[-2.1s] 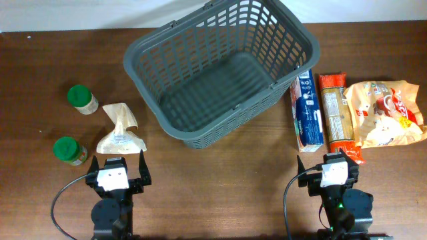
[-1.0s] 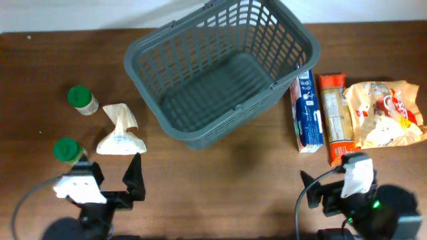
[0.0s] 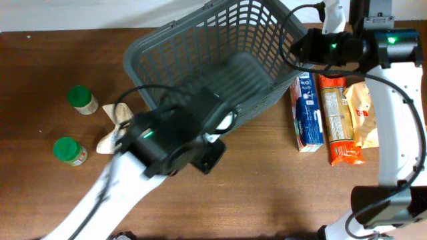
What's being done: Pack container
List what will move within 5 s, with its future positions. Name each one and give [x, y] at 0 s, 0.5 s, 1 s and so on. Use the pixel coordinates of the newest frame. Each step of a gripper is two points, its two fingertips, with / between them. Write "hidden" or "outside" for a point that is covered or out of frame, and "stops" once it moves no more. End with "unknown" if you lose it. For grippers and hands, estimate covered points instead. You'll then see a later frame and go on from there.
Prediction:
grey plastic basket: [222, 72] [220, 66] [223, 61] [225, 61] [222, 61] stops
tan Nescafe coffee bag: [386, 114] [386, 114] [386, 114] [386, 114] [386, 114] [386, 114] [386, 113] [387, 101] [348, 62] [235, 50] [235, 78]
robot's left gripper: [207, 146]/[208, 148] [198, 132]/[198, 133] [163, 125]/[163, 125] [97, 139]/[120, 139] [72, 143]/[122, 138] stops
robot's right gripper: [293, 48]/[293, 48] [288, 65]/[288, 65] [286, 65]/[286, 65] [335, 50]/[335, 50] [320, 55]/[323, 55] [369, 76]/[405, 81] [363, 106]/[393, 114] [377, 114]/[378, 115] [377, 15]/[379, 15] [233, 35]/[234, 34] [236, 73]/[244, 67]

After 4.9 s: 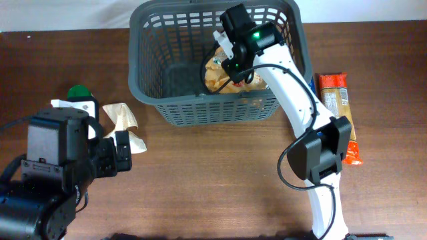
orange spaghetti packet: [339, 119] hidden [339, 119] [339, 119] [357, 63] [271, 34] [217, 45] [213, 63] stops
blue tissue multipack: [306, 109] [306, 109] [306, 109] [306, 109] [306, 109] [306, 109] [306, 109] [306, 109] [306, 109] [311, 99] [334, 48]
robot's right gripper: [239, 69]/[240, 68] [255, 13]/outside [367, 61]/[398, 71] [327, 108]/[352, 114] [348, 92]/[349, 92] [269, 27]/[270, 25] [218, 52]/[219, 50] [241, 25]/[262, 6] [352, 51]/[378, 61] [296, 106]/[313, 111] [352, 39]/[355, 40]

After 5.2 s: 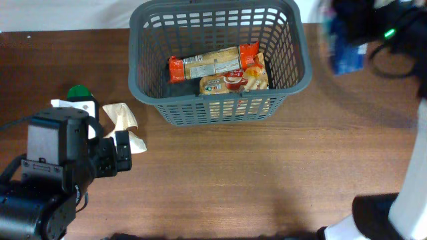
blue tissue multipack: [343, 28] [234, 59] [215, 66] [213, 72] stops
crumpled cream pouch: [121, 131] [121, 131] [121, 131] [121, 131] [121, 131] [121, 131] [121, 131] [106, 103] [124, 64] [204, 35] [262, 14]
robot's left gripper: [72, 143]/[122, 138] [72, 143]/[122, 138] [72, 143]/[122, 138] [72, 143]/[122, 138] [68, 137]/[118, 131] [62, 125]/[107, 119] [102, 135]/[133, 131] [118, 132]/[118, 132] [59, 5]/[59, 5] [211, 10]/[211, 10] [240, 9]/[245, 43]
robot's right gripper: [327, 3]/[331, 2] [216, 59]/[217, 56] [219, 73]/[225, 57] [351, 5]/outside [380, 64]/[408, 79] [377, 71]/[403, 87] stops

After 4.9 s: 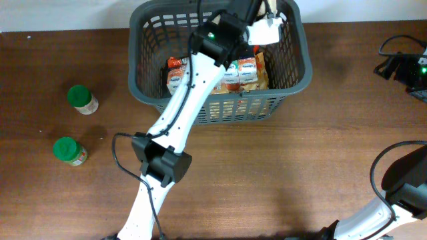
crumpled cream pouch: [266, 9] [253, 28] [243, 44] [243, 44] [243, 44] [243, 44] [243, 44] [243, 44] [243, 44] [241, 43] [239, 42]
green-lidded jar with white label: [83, 99] [83, 99] [83, 99] [83, 99] [83, 99] [79, 92] [71, 79] [147, 13] hidden hidden [166, 65]
robot's left gripper: [243, 20]/[245, 30] outside/[212, 17] [43, 86]/[78, 74] [68, 109]/[97, 99] [74, 104]/[99, 95] [83, 112]/[100, 105] [72, 93]/[90, 87] outside/[160, 8] [171, 48]/[189, 57] [139, 35]/[175, 50] [37, 102]/[72, 85]

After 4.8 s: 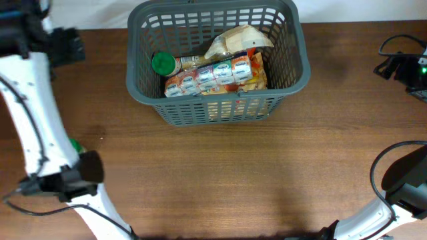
green-lidded jar with green label: [70, 151] [70, 151] [70, 151] [72, 151] [77, 128] [79, 15] hidden [188, 55] stops
robot's left gripper: [36, 61]/[79, 50] [60, 143]/[90, 126] [62, 167]/[90, 149] [67, 165]/[89, 151] [74, 158]/[89, 147] [81, 27]/[104, 27] [195, 23]/[211, 38] [167, 23]/[197, 42] [19, 30]/[73, 28] [20, 36]/[71, 32] [21, 36]/[72, 32]
robot's right gripper: [377, 70]/[403, 87] [377, 70]/[403, 87] [377, 70]/[403, 87] [377, 70]/[403, 87] [377, 70]/[403, 87] [377, 70]/[403, 87] [377, 70]/[403, 87] [377, 70]/[403, 87] [377, 70]/[403, 87] [337, 50]/[370, 56] [361, 85]/[411, 86]

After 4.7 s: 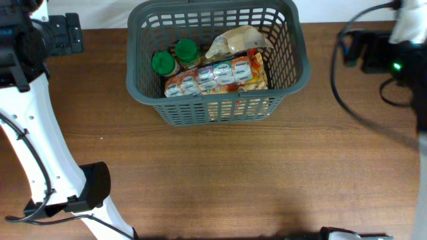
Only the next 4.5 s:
robot's left gripper: [20, 36]/[72, 32] [21, 36]/[72, 32] [21, 36]/[72, 32] [21, 36]/[72, 32] [40, 64]/[90, 63] [44, 107]/[95, 99] [100, 137]/[142, 138] [122, 145]/[159, 150] stops
robot's right gripper: [347, 32]/[390, 31] [337, 124]/[380, 124] [314, 141]/[351, 137] [306, 152]/[340, 148] stops

